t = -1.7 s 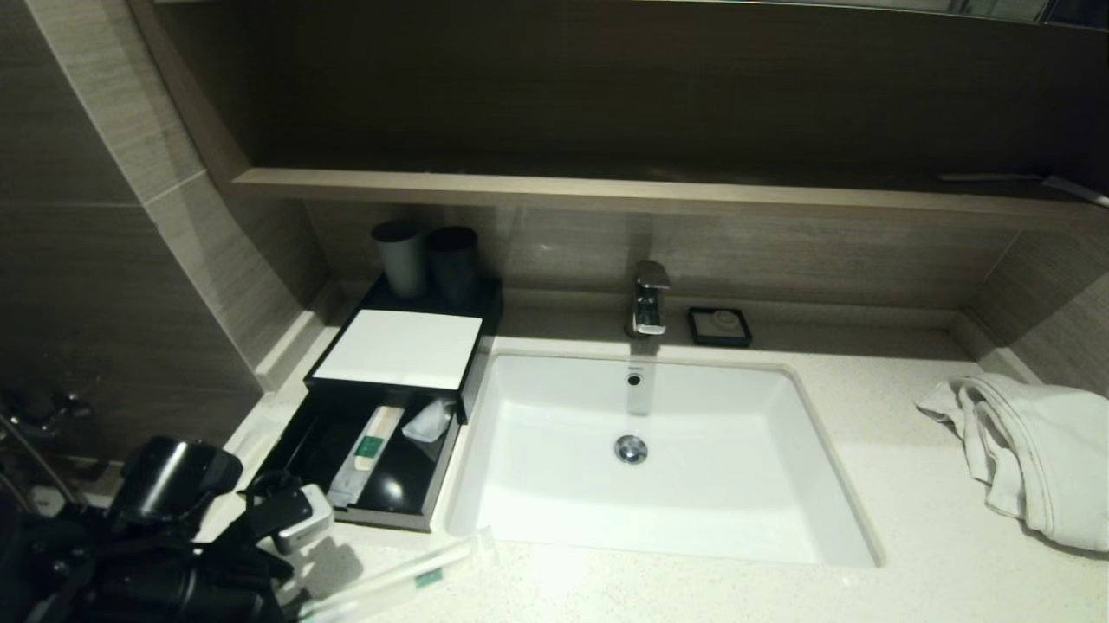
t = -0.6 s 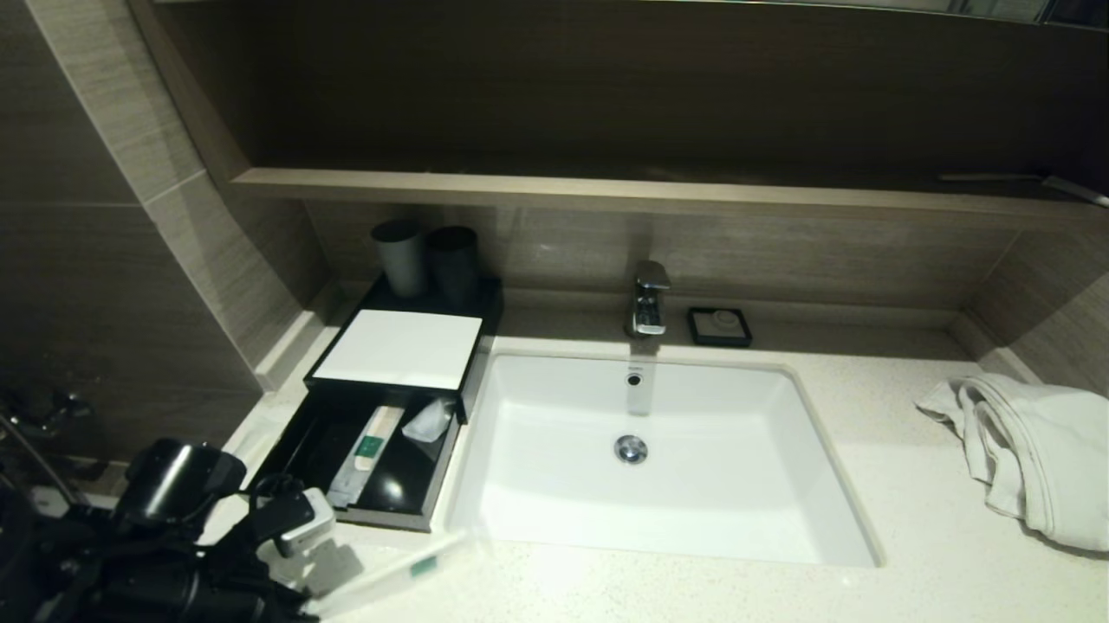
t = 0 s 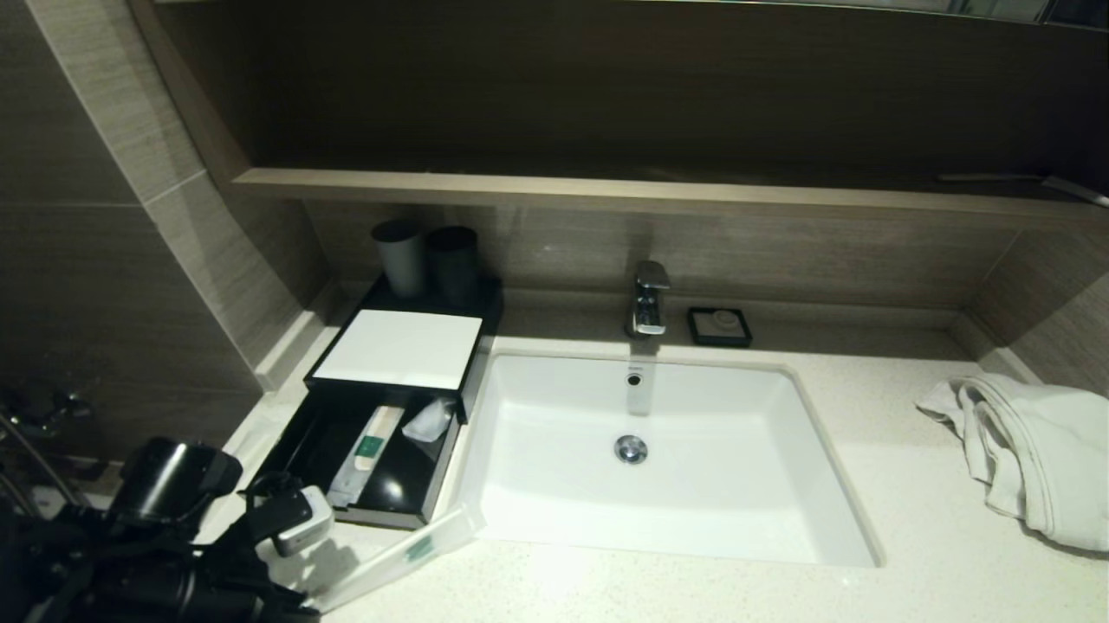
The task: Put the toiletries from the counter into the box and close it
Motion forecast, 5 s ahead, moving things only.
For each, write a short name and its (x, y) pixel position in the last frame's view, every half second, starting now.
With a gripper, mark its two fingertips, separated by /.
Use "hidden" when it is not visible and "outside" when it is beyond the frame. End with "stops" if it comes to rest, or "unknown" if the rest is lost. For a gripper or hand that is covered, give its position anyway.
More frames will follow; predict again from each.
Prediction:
wrapped white toothbrush: (392, 561) (378, 515) (364, 470) (344, 456) (312, 504) (312, 492) (312, 481) (321, 466) (328, 448) (331, 434) (336, 421)
robot's left gripper: (304, 611)/(307, 618) (318, 594)/(321, 600) (322, 529)/(327, 532) (273, 544)/(280, 545) (230, 601)/(238, 601) (246, 575)/(255, 575) (260, 542)/(268, 541) (276, 518)/(284, 517) (292, 492)/(299, 491) (297, 473)/(304, 473) (308, 457)/(315, 457)

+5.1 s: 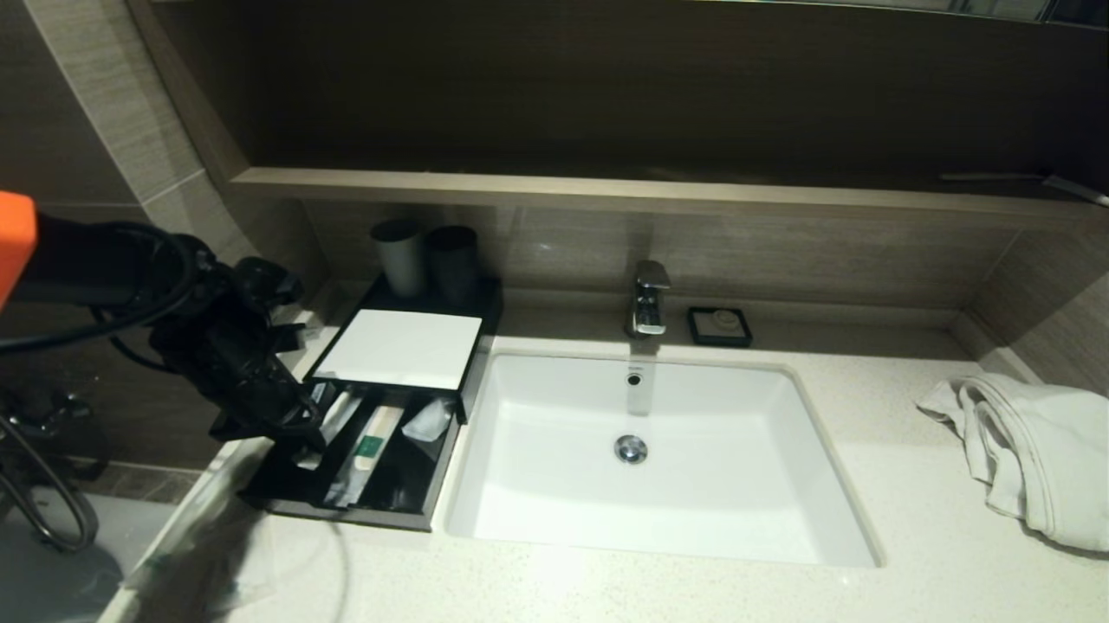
wrapped white toothbrush: (336, 419) (341, 414) (343, 425) (341, 436) (339, 443) stops
robot's left gripper: (309, 454)/(316, 454) (315, 446)/(321, 446) (320, 446)/(326, 445) (302, 451)/(344, 447) (288, 436)/(356, 432) (253, 428)/(338, 424) (174, 480)/(283, 468) (121, 539)/(200, 521) (129, 573)/(133, 572) (71, 565)/(75, 564) (97, 551)/(100, 551)

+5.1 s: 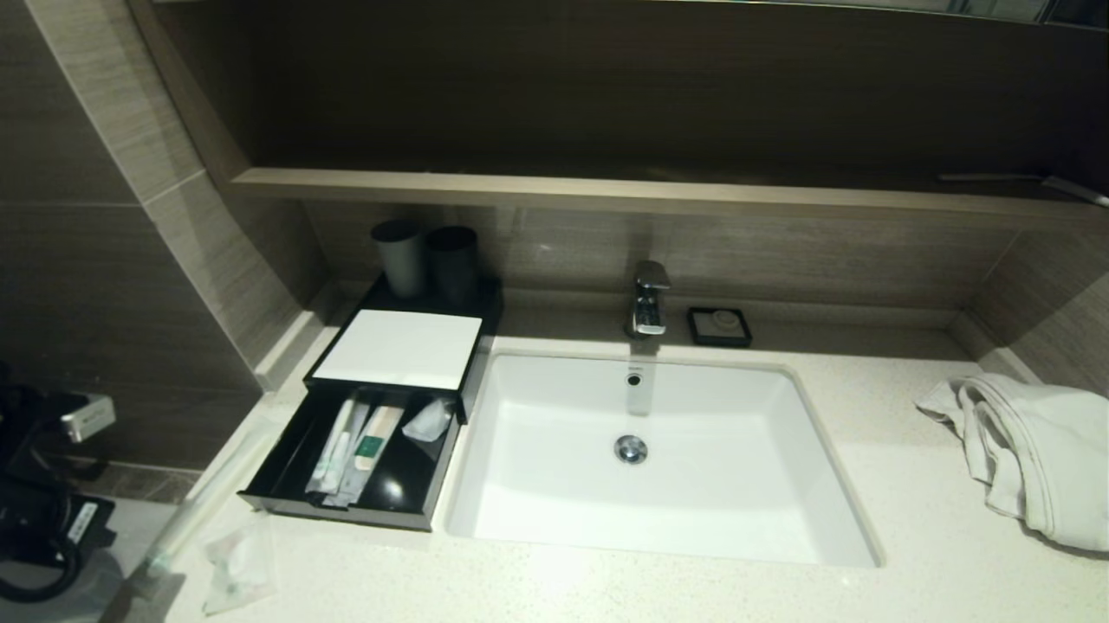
robot's left gripper: (102, 547)/(105, 547) (129, 557)/(131, 557) (136, 563)/(138, 563) (115, 556)/(163, 564) (109, 560)/(179, 574) (111, 560)/(189, 575) (112, 563)/(192, 578) (112, 563)/(193, 578) (113, 564)/(193, 579) (129, 566)/(179, 575) (153, 570)/(155, 571)

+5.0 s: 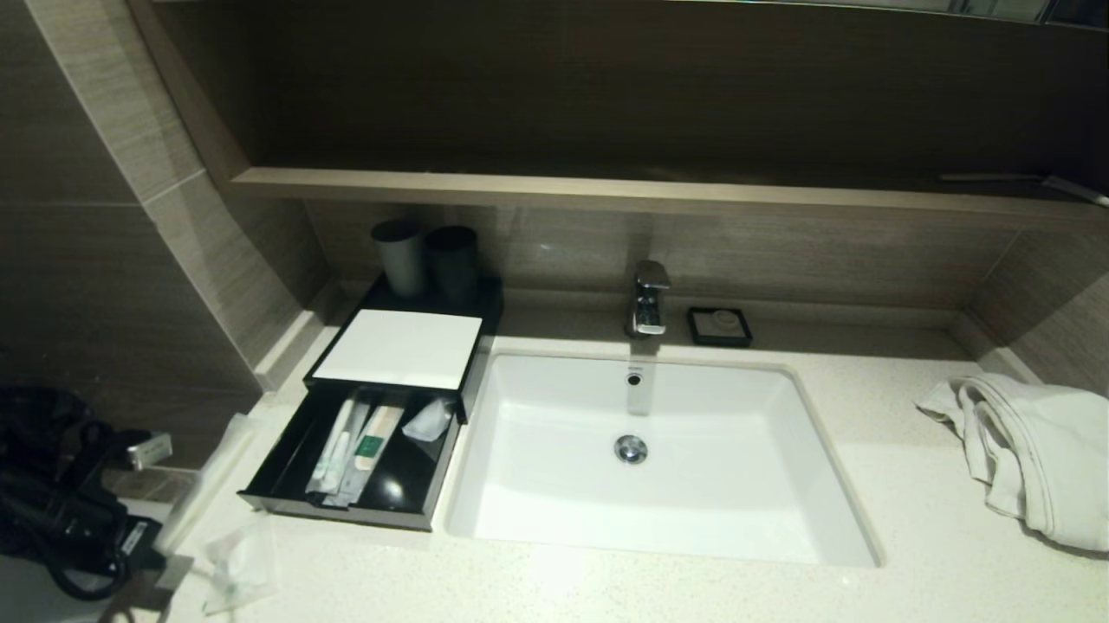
wrapped cream toothbrush: (198, 500) (191, 471) (182, 418) (255, 382) (291, 428) (316, 458) (331, 458) (347, 440) (352, 436) (353, 442) (353, 447)
robot's left gripper: (153, 570)/(155, 571) (153, 540)/(155, 541) (159, 487)/(161, 487) (237, 444)/(240, 444) (274, 487)/(277, 487) (274, 518)/(277, 518) (296, 510)/(298, 510) (325, 480)/(327, 480) (343, 462)/(345, 462) (345, 455)/(347, 455) (331, 452)/(361, 449)

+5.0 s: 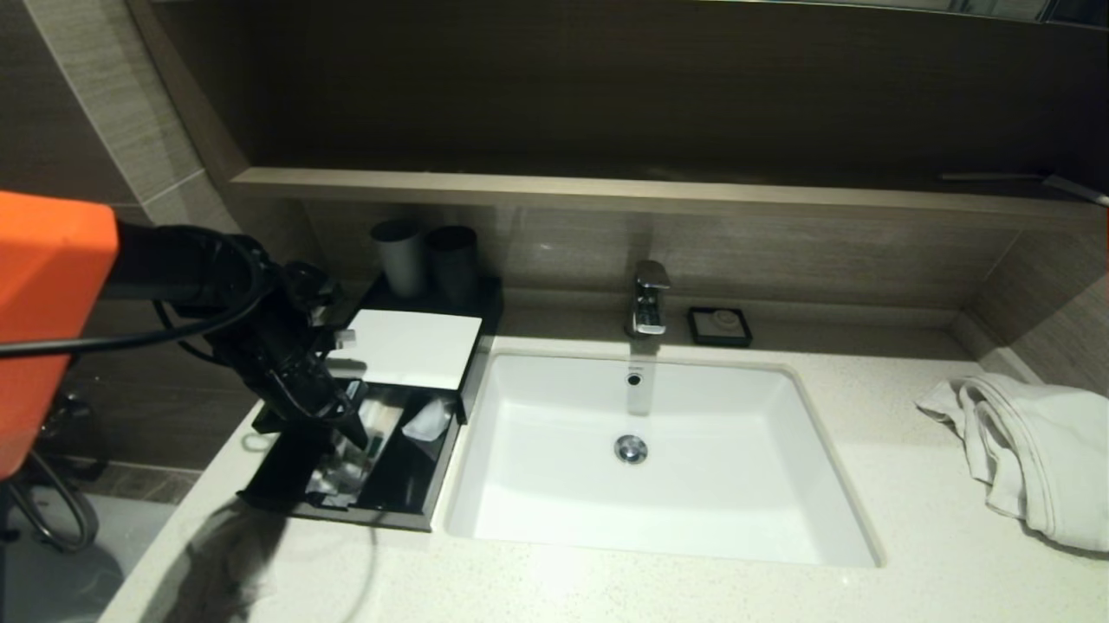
robot's left gripper: (331, 452)/(361, 449) (310, 430)/(373, 424) (202, 453)/(265, 445) (202, 561)/(205, 560) (184, 561)/(187, 560) (183, 571)/(186, 570) (153, 601)/(156, 600) (142, 602)/(190, 591) (148, 571)/(234, 556) (157, 571)/(254, 554) (164, 574)/(264, 556)

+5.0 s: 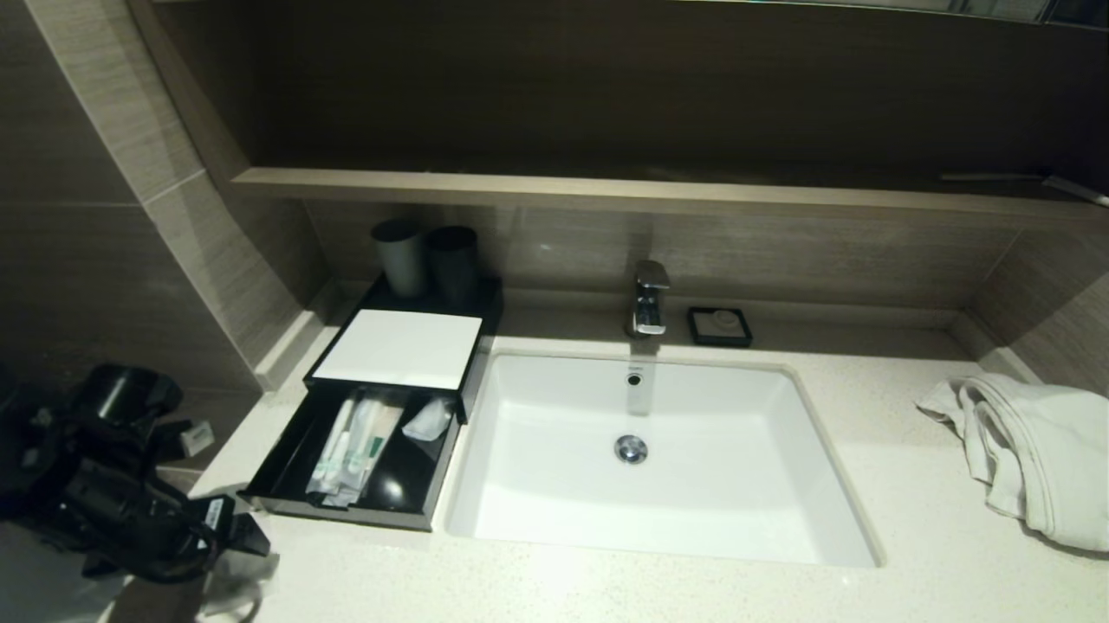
small translucent toiletry packet: (239, 569) (239, 569) (239, 569) (239, 569) (238, 571) (233, 565) (225, 547) (213, 524) (216, 477) (275, 421) (348, 401)
robot's left gripper: (164, 574)/(264, 556) (171, 569)/(270, 551) (174, 571)/(273, 552) (175, 571)/(274, 553) (196, 569)/(256, 558) (225, 564)/(227, 564) (217, 557)/(219, 557) (191, 533)/(194, 532) (189, 490)/(191, 489) (267, 409)/(269, 408) (339, 393)/(341, 393)

